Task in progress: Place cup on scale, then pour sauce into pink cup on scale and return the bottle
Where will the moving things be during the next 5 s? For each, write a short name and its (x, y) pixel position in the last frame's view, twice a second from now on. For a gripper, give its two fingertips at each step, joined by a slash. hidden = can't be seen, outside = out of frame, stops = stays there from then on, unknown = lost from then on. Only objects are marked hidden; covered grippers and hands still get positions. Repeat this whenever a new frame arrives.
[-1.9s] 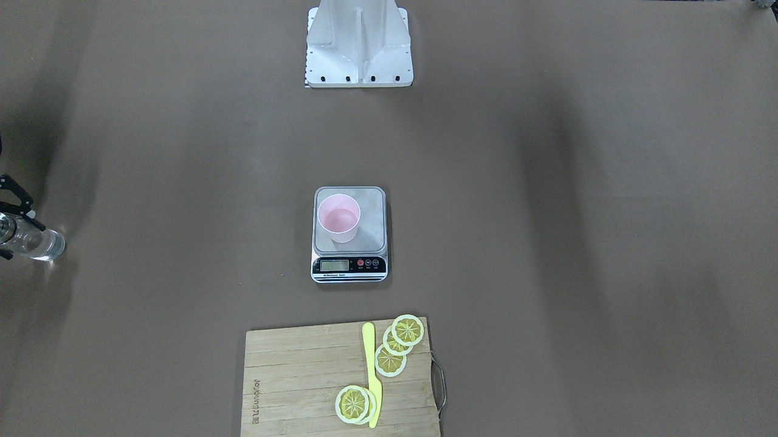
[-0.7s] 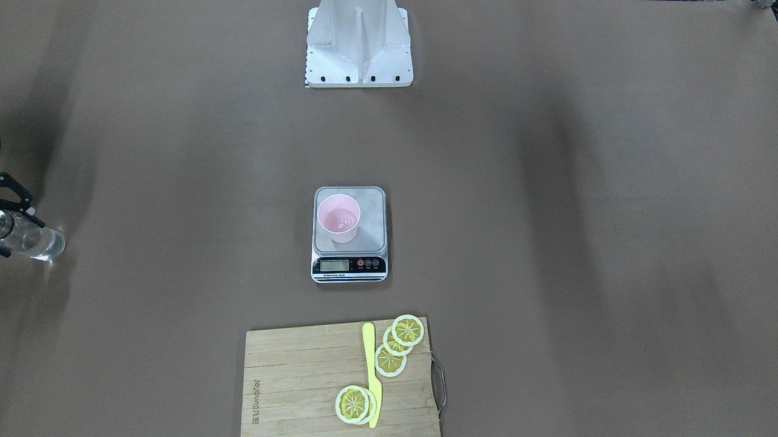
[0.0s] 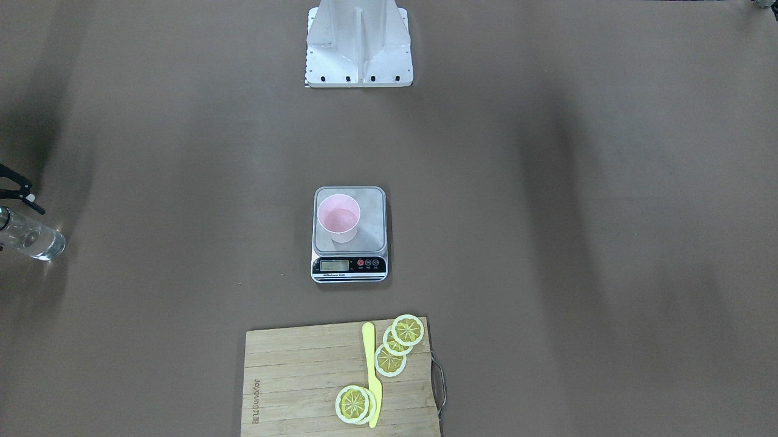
robot's right gripper: (46, 217)/(10, 249) (44, 205)/(6, 239) (32, 188)/outside outside outside outside outside outside outside outside outside

